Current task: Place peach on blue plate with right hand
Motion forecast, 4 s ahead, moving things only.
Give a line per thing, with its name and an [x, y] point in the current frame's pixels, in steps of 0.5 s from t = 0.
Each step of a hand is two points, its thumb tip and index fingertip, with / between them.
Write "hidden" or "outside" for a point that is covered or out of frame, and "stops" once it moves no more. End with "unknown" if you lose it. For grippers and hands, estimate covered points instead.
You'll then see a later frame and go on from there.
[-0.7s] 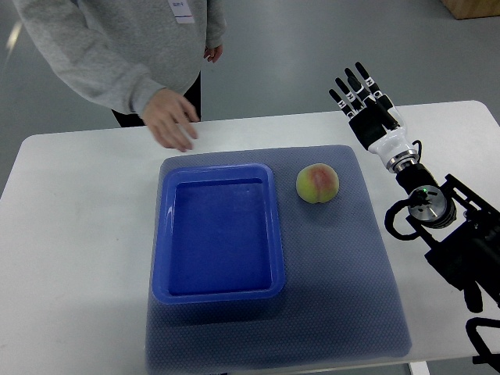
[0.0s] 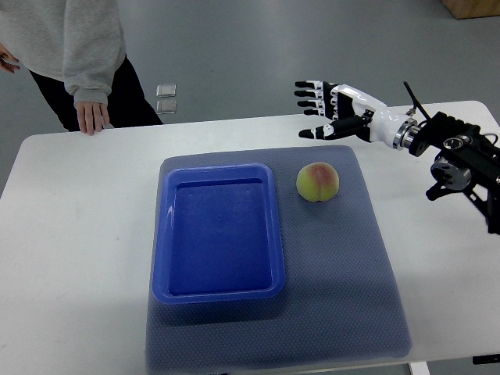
yellow-red peach: [317, 183] [317, 183] [317, 183] [309, 181] [288, 144] [247, 176] [203, 223] stops
black and white robot hand: [300, 134]/[296, 84] [312, 163]/[299, 120] [323, 192]/[302, 157] [316, 196]/[295, 163] [297, 161]/[272, 124] [257, 192]/[231, 158] [214, 239]/[186, 207] [254, 150]/[234, 100] [356, 106]/[333, 70]

